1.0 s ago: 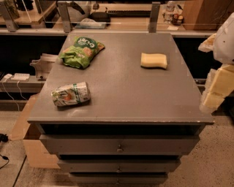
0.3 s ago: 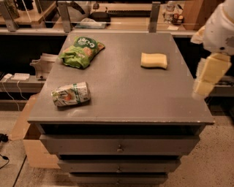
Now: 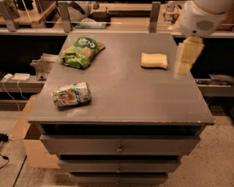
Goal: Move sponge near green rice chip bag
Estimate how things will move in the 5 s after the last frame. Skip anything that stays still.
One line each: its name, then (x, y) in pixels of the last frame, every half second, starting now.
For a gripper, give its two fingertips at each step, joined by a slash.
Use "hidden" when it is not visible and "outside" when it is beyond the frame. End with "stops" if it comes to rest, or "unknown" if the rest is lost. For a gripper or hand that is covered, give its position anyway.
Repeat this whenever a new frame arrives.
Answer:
yellow sponge: (154, 61) (154, 61) (154, 61) (154, 61) (154, 61) (154, 61) (154, 61) (151, 59) (148, 57) (142, 55) (141, 55)
robot gripper: (180, 77)/(177, 66) (159, 65)/(158, 54) (154, 60)/(153, 50) (154, 64)/(153, 54) (151, 68)/(152, 57) (149, 70)/(150, 59) (149, 72)/(150, 60) (148, 68)/(149, 58) (147, 64)/(148, 56) (141, 62)/(143, 54) (140, 62)/(142, 54)

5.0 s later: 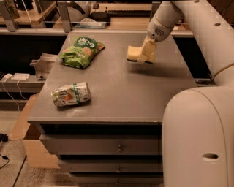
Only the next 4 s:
yellow sponge: (141, 55) (120, 58) (105, 60) (95, 59) (93, 57) (94, 51) (97, 53) (100, 59) (102, 62)
robot gripper: (140, 62)/(142, 54) (121, 65)/(122, 57) (106, 66)/(107, 58) (97, 66)/(98, 58) (94, 64)/(96, 56) (95, 59)/(97, 50) (96, 57)/(98, 48) (98, 59)/(99, 49) (101, 62)/(102, 52)

